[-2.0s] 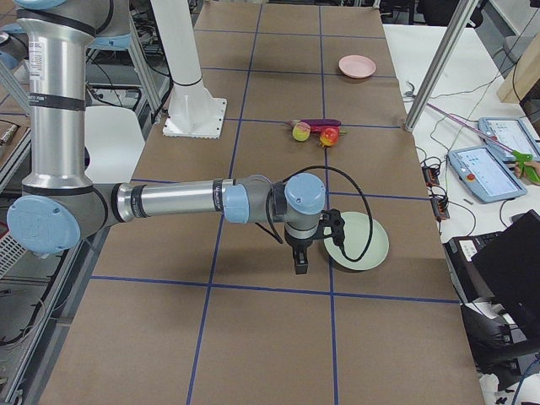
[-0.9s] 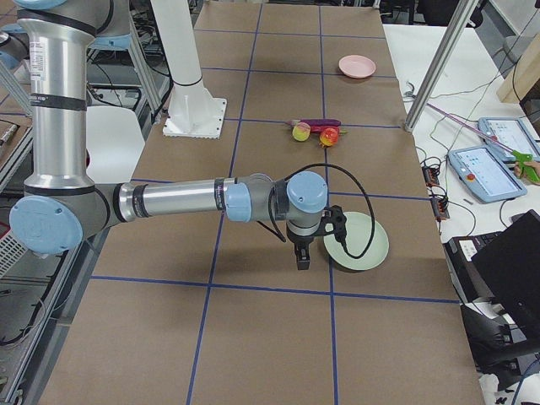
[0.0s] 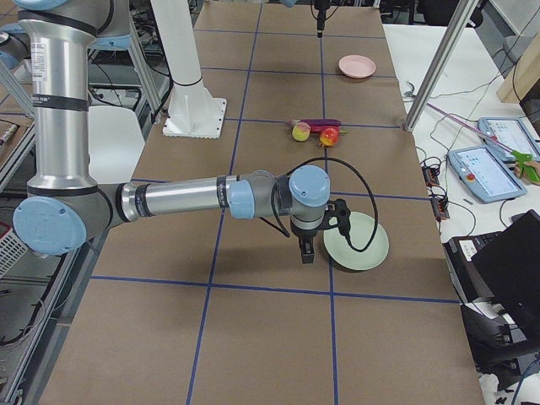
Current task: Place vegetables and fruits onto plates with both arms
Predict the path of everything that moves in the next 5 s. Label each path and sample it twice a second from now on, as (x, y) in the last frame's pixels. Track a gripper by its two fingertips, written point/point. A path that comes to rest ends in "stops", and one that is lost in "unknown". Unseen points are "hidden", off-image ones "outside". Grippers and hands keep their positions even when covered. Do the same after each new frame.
purple eggplant: (317, 123) (317, 123) (317, 123) (317, 123) (317, 123) (317, 123) (317, 123) (316, 123) (316, 123) (318, 120) (321, 112)
robot's left gripper: (322, 30)/(319, 37) (320, 65)/(320, 73) (326, 93)/(327, 101) (326, 105)/(327, 113) (326, 112)/(327, 119) (324, 115)/(325, 123) (323, 118)/(324, 124) (323, 118)/(323, 125) (321, 120)/(321, 126) (320, 122)/(320, 127) (326, 113)/(327, 117)
robot's right gripper: (302, 227)/(306, 256) (301, 230)/(305, 259) (302, 230)/(306, 259) (304, 229)/(308, 258) (304, 229)/(308, 258) (304, 230)/(308, 259) (304, 230)/(307, 259) (303, 231)/(307, 260) (303, 231)/(307, 260) (305, 229)/(309, 258) (317, 208)/(321, 236)

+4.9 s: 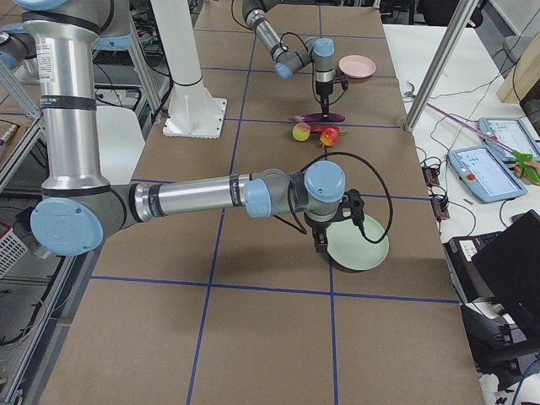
purple eggplant: (319, 118) (328, 92) (341, 74) (353, 58) (362, 48) (364, 48) (365, 49) (366, 49) (366, 49) (367, 50) (364, 54)
yellow-pink peach: (301, 132) (301, 132) (301, 132) (301, 132) (301, 132) (301, 132) (301, 132) (301, 132) (301, 132) (303, 131) (312, 124)
robot's left gripper: (324, 118)/(324, 121) (332, 92)/(333, 95) (338, 68)/(340, 70) (356, 49)/(359, 51) (364, 47)/(367, 50) (365, 48)/(368, 51) (366, 48)/(369, 51) (366, 48)/(370, 51) (366, 48)/(370, 51) stops
robot's right gripper: (314, 216)/(318, 244) (322, 180)/(325, 206) (324, 156)/(326, 178) (316, 131)/(315, 150) (310, 117)/(309, 135) (307, 115)/(306, 132) (304, 117)/(304, 133) (305, 120)/(304, 134) (302, 124)/(302, 138) (304, 124)/(303, 137) (312, 112)/(311, 126)

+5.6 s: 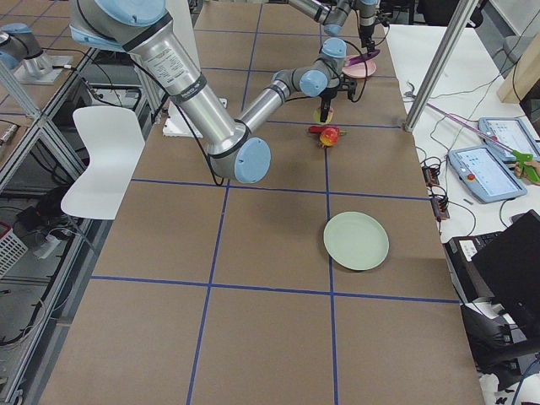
yellow-pink peach: (323, 115) (339, 116) (352, 141) (364, 168) (376, 196) (374, 226) (363, 238) (361, 245) (360, 250) stops
robot's left gripper: (363, 49)/(368, 57) (366, 46)/(373, 55) (363, 63)/(371, 70) (345, 92)/(347, 100) (336, 105)/(332, 115) (330, 112)/(325, 122) (326, 115)/(321, 125) (325, 116)/(319, 126) (323, 119)/(317, 130) (321, 122)/(316, 131) (320, 123)/(315, 132)
robot's right gripper: (324, 107)/(323, 121) (342, 108)/(340, 123) (366, 132)/(368, 148) (372, 166)/(379, 182) (375, 193)/(382, 211) (373, 216)/(380, 234) (363, 228)/(369, 246) (354, 237)/(359, 255) (355, 236)/(361, 256) (363, 229)/(370, 250) (368, 217)/(374, 238)

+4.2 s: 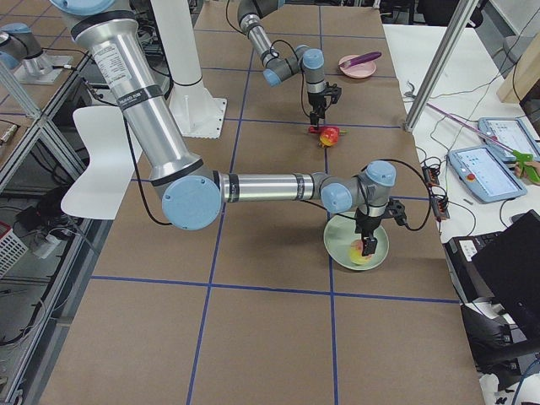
red chili pepper: (326, 130) (326, 130) (326, 130) (326, 131) (334, 122) (345, 101) (356, 78) (360, 63) (364, 50) stops
red pomegranate: (329, 137) (329, 137) (329, 137) (329, 137) hidden hidden (332, 154) stops
robot's left gripper: (322, 119)/(316, 130) (321, 122)/(316, 131) (320, 124)/(315, 133) (318, 128)/(315, 134) (322, 125)/(321, 128) (335, 101)/(335, 104) (350, 73)/(350, 75) (354, 56)/(355, 58) (355, 52)/(356, 54) stops
robot's right gripper: (358, 234)/(364, 254) (366, 226)/(372, 247) (368, 212)/(373, 233) (368, 199)/(373, 221) (365, 184)/(368, 205) (348, 156)/(349, 176) (334, 141)/(334, 158) (334, 137)/(334, 154) (336, 138)/(336, 154) (332, 144)/(333, 158) (331, 148)/(331, 162)

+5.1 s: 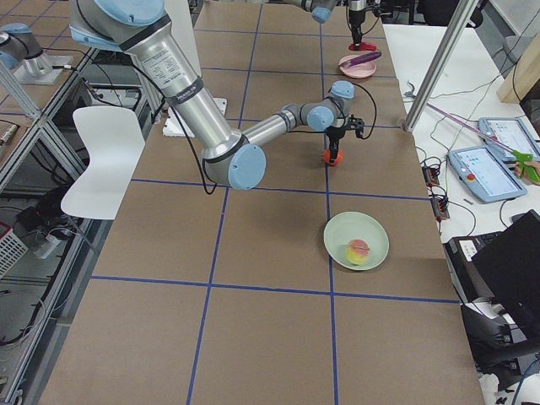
red chili pepper: (364, 47) (364, 53) (364, 58) (364, 63) (363, 65) stops
red pomegranate: (333, 157) (343, 154) (353, 151) (362, 148) (365, 152) (367, 173) (369, 194) (369, 209) (365, 217) (362, 225) (360, 226)
robot's left gripper: (354, 49)/(355, 51) (352, 51)/(353, 53) (352, 59)/(354, 61) (358, 67)/(360, 69) (359, 66)/(361, 69) (360, 58)/(364, 66) (360, 50)/(366, 61) (360, 50)/(366, 60) (360, 50)/(366, 60) (361, 50)/(366, 59) (361, 46)/(366, 56)
robot's right gripper: (331, 148)/(332, 162) (338, 143)/(339, 156) (350, 139)/(351, 153) (361, 140)/(361, 155) (364, 143)/(364, 158) (368, 153)/(370, 168) (372, 182)/(378, 198) (362, 207)/(368, 224) (354, 219)/(361, 236) (353, 214)/(361, 233) (360, 201)/(367, 222)

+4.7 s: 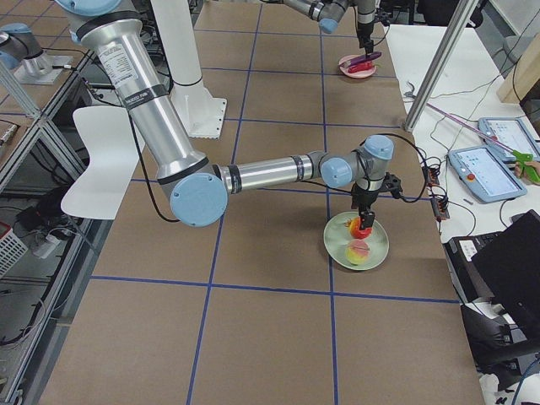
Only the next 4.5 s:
robot's left gripper: (361, 49)/(366, 59) (361, 38)/(364, 48) (346, 14)/(346, 23) (328, 5)/(328, 12) (315, 4)/(316, 10) outside/(308, 2) outside outside stops
robot's right gripper: (355, 209)/(362, 229) (368, 198)/(374, 220) (367, 203)/(371, 229) (337, 214)/(338, 241) (323, 224)/(321, 251) (314, 232)/(312, 260) (305, 237)/(304, 267) (296, 237)/(294, 266) (292, 240)/(289, 270) (292, 241)/(289, 270)

